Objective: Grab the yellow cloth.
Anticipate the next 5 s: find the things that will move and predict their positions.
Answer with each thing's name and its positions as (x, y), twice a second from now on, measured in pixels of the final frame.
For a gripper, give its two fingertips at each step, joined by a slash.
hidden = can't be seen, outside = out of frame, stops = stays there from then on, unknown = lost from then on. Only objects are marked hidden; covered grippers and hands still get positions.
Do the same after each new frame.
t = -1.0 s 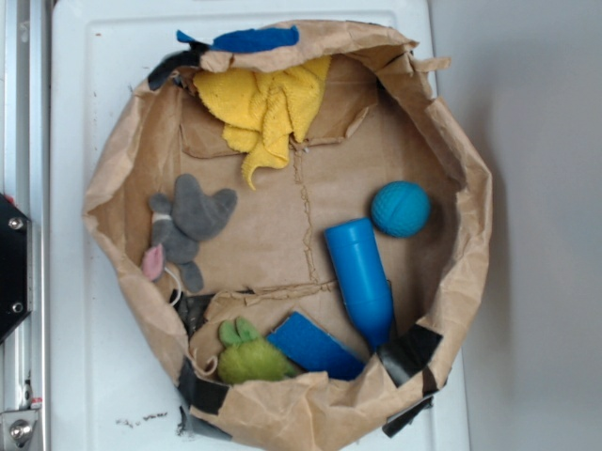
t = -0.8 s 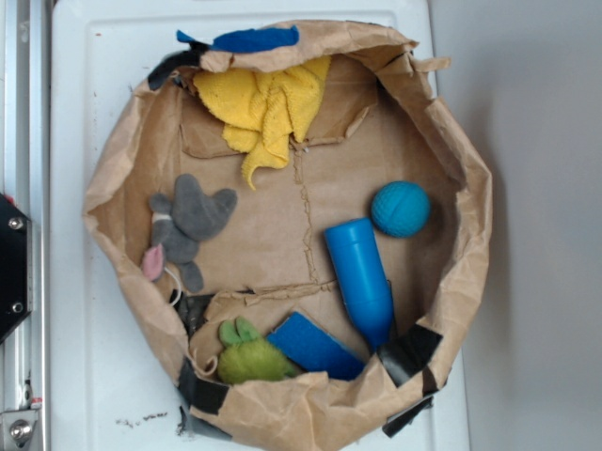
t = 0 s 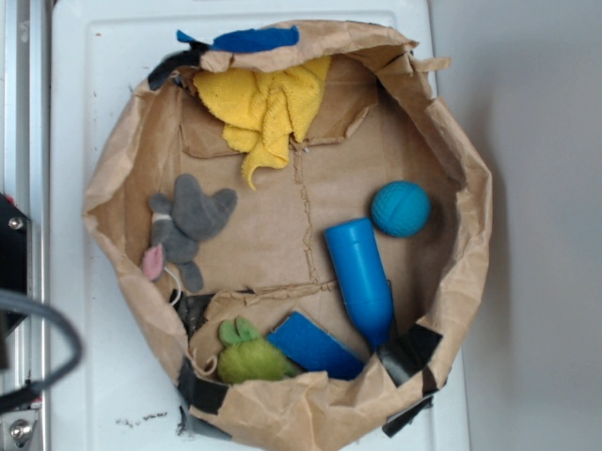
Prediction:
robot gripper: outside outside outside outside outside (340, 178)/(401, 266) (341, 213)/(412, 255) (230, 184)/(361, 212) (226, 188)/(357, 216) (218, 142)/(342, 169) (216, 106)/(328, 128)

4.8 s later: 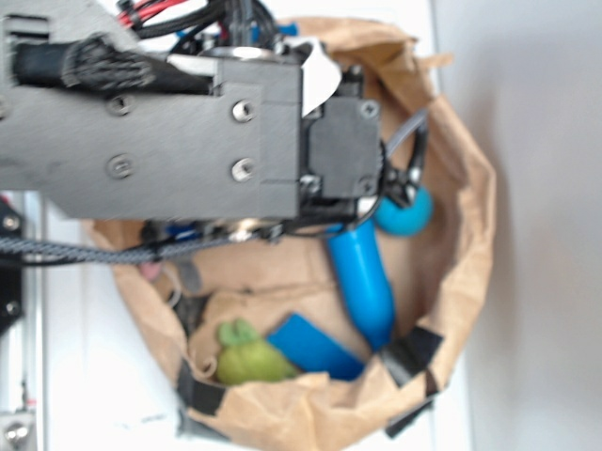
yellow cloth: hidden (264, 108) (264, 108) (264, 108) (264, 108) (264, 108) (264, 108) (263, 114) (262, 120) (245, 143) (218, 179)
robot gripper: (207, 117)/(325, 141) (230, 90)/(332, 110) (235, 89)/(334, 108) (240, 101)/(333, 123) (240, 115)/(329, 136) (240, 101)/(321, 121) (262, 101)/(293, 113) (265, 101)/(292, 113) (268, 101)/(290, 113) (254, 123)/(276, 136) (229, 158)/(254, 175)

